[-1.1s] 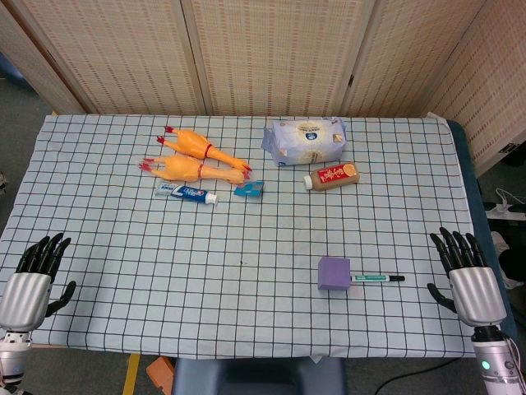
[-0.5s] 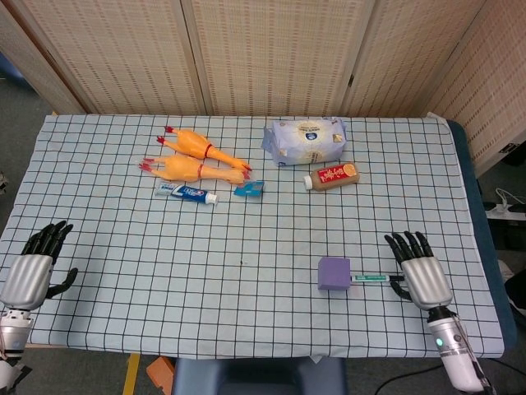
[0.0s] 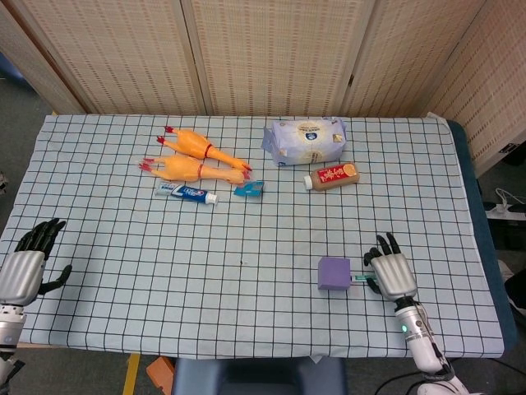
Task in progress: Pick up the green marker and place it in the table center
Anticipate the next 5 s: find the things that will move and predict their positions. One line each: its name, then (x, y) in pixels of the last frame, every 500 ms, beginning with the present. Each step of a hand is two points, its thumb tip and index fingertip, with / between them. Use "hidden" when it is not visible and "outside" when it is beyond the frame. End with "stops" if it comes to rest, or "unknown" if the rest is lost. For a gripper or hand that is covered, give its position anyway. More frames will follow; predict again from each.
green marker: (378, 278) (378, 276) (379, 279) (379, 281) (380, 282) (379, 281) (373, 278) (349, 273) (328, 272) (317, 276) (294, 276)
purple cube: (334, 273) (334, 273) (334, 273) (334, 273) (334, 273) (333, 273) (330, 273) (307, 273) (287, 275) (276, 276) (252, 277)
right robot hand: (369, 281)/(366, 263) (372, 281)/(368, 269) (373, 286)/(370, 271) (371, 286)/(368, 274) (371, 286)/(369, 275) (371, 283)/(370, 273) (363, 281)/(362, 270) (339, 277)/(337, 266) (320, 278)/(317, 267) (309, 281)/(304, 270) (286, 281)/(280, 270)

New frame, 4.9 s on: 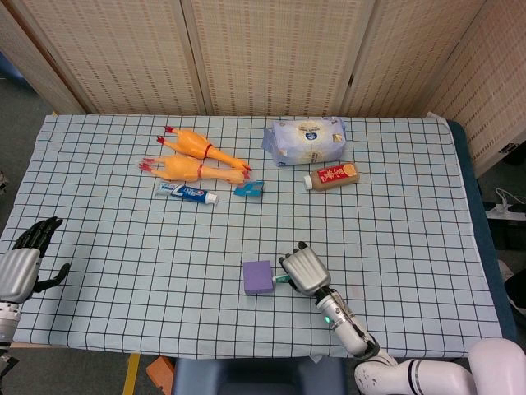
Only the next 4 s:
green marker: (299, 276) (272, 275) (243, 273) (215, 275) (199, 276) (219, 268) (283, 261) (328, 261) (325, 248)
purple cube: (257, 277) (230, 277) (202, 280) (174, 286) (158, 291) stops
right robot hand: (292, 281)/(286, 270) (265, 281)/(258, 268) (235, 279)/(228, 266) (208, 281)/(200, 268) (193, 283)/(185, 270) (212, 274)/(204, 260) (275, 267)/(269, 251) (331, 276)/(323, 250) (344, 276)/(331, 234)

